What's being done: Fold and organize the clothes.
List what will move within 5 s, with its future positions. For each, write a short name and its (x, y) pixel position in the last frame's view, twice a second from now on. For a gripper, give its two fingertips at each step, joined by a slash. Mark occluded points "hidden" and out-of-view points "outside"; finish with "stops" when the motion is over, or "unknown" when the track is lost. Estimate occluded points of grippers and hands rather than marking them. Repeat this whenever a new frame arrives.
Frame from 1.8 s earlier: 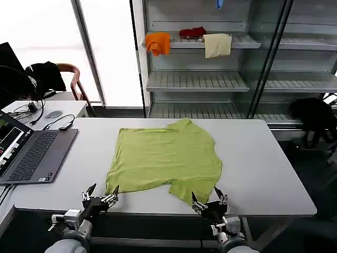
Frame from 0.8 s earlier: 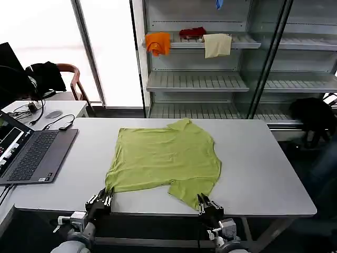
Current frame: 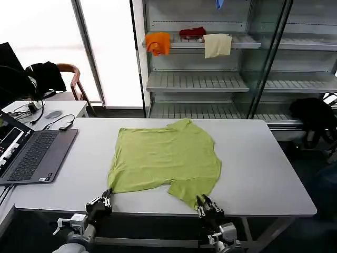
green T-shirt: (168, 160) (168, 160) (168, 157) (167, 151) (166, 147) (166, 147) (166, 147) (166, 147) (166, 148) stops
robot's left gripper: (111, 188)/(112, 188) (113, 184)/(113, 184) (112, 172)/(112, 172) (113, 158)/(113, 158) (112, 154)/(112, 154) (106, 152)/(123, 153) (106, 154)/(123, 156) (108, 159)/(125, 161) (114, 163)/(114, 163) (115, 166)/(115, 166) (114, 167)/(114, 167)
robot's right gripper: (199, 195)/(199, 195) (200, 186)/(200, 186) (200, 167)/(200, 167) (196, 145)/(196, 145) (191, 135)/(193, 135) (187, 133)/(203, 130) (195, 140)/(212, 137) (210, 155)/(224, 153) (216, 157)/(216, 157) (215, 158)/(215, 158) (215, 161)/(215, 161)

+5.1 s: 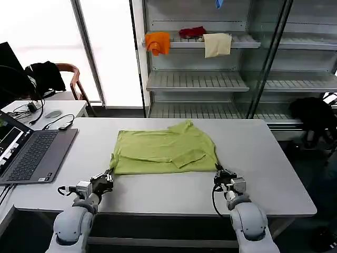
green T-shirt: (166, 151) (163, 159) (159, 168) (157, 174) stops
robot's left gripper: (113, 168)/(113, 168) (107, 178)/(107, 178) (100, 190)/(100, 190) (90, 194)/(101, 194) (81, 189)/(101, 189) (85, 169)/(104, 169) (101, 149)/(118, 150) (109, 143)/(124, 145) (104, 145)/(119, 146) (112, 148)/(114, 149) (115, 149)/(115, 149)
robot's right gripper: (214, 162)/(214, 162) (215, 176)/(215, 176) (213, 189)/(213, 189) (203, 198)/(222, 192) (206, 189)/(226, 183) (193, 161)/(212, 157) (179, 139)/(195, 135) (182, 135)/(197, 132) (184, 137)/(195, 136) (186, 140)/(186, 140) (181, 139)/(181, 139)

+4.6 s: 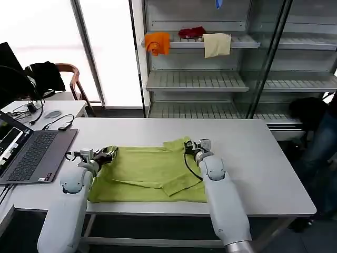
green T-shirt: (156, 174) (155, 173) (154, 173) (153, 178) (152, 182) stops
robot's left gripper: (113, 149)/(114, 149) (114, 147)/(114, 147) (111, 143)/(111, 143) (107, 154)/(108, 154) (106, 162)/(107, 163) (104, 165)/(107, 166) (99, 166)/(116, 171) (92, 164)/(110, 168) (89, 171)/(107, 171) (96, 176)/(103, 175) (103, 179)/(103, 179)
robot's right gripper: (185, 141)/(185, 141) (179, 138)/(179, 138) (175, 137)/(175, 137) (181, 152)/(181, 152) (187, 162)/(187, 162) (187, 166)/(187, 166) (182, 169)/(199, 166) (192, 168)/(210, 164) (194, 160)/(212, 155) (191, 159)/(209, 154) (191, 157)/(209, 152)

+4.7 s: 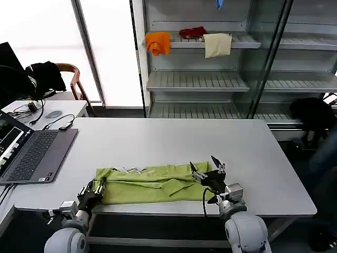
green T-shirt: (152, 184) (153, 184) (146, 182) (110, 178) (104, 176) (114, 177) (121, 178) (127, 178) stops
robot's left gripper: (98, 178)/(104, 177) (105, 180)/(105, 180) (95, 170)/(95, 170) (57, 156)/(58, 156) (62, 150)/(63, 150) (114, 154)/(114, 154) (137, 162)/(137, 162) (139, 162)/(155, 172) (149, 166)/(164, 176) (149, 160)/(167, 168) (102, 158)/(121, 161)
robot's right gripper: (190, 158)/(209, 153) (191, 157)/(210, 152) (193, 157)/(212, 152) (193, 159)/(212, 154) (193, 160)/(212, 155) (198, 161)/(217, 157) (196, 161)/(214, 156) (195, 161)/(213, 157) (195, 162)/(214, 158) (195, 161)/(213, 157) (191, 161)/(210, 157)

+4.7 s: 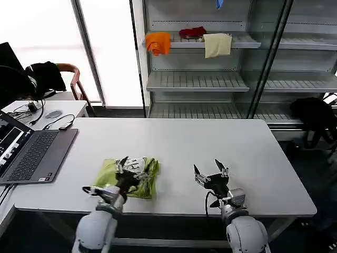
green T-shirt: (127, 179) (127, 179) (127, 179) (127, 179) (130, 178) (110, 174) (83, 166) (73, 159) (100, 166) (130, 169) (151, 167)
robot's left gripper: (134, 157)/(152, 163) (93, 162)/(112, 163) (92, 167)/(110, 167) (99, 171)/(108, 171) (108, 173)/(108, 173) (103, 171)/(103, 171) (63, 153)/(64, 153) (50, 138)/(51, 139) (113, 156)/(113, 156) (157, 162)/(157, 162) (174, 152)/(184, 157)
robot's right gripper: (194, 161)/(213, 157) (191, 162)/(209, 157) (192, 162)/(210, 157) (192, 162)/(211, 157) (194, 162)/(213, 157) (195, 161)/(214, 156) (194, 161)/(213, 156) (199, 165)/(217, 161) (210, 168)/(228, 165) (209, 166)/(227, 163) (207, 159)/(225, 156)

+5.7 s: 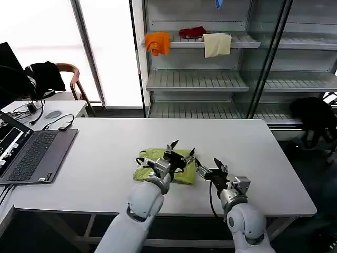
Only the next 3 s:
green T-shirt: (165, 167) (166, 167) (170, 167) (174, 168) (176, 168) stops
robot's left gripper: (180, 142)/(198, 151) (141, 136)/(159, 141) (105, 141)/(123, 143) (98, 145)/(116, 147) (95, 150)/(114, 152) (94, 152)/(113, 153) (101, 155)/(119, 155)
robot's right gripper: (196, 155)/(213, 154) (188, 161)/(196, 162) (191, 165)/(191, 165) (198, 164)/(203, 165) (197, 167)/(214, 168) (221, 162)/(239, 161) (232, 163)/(251, 160)

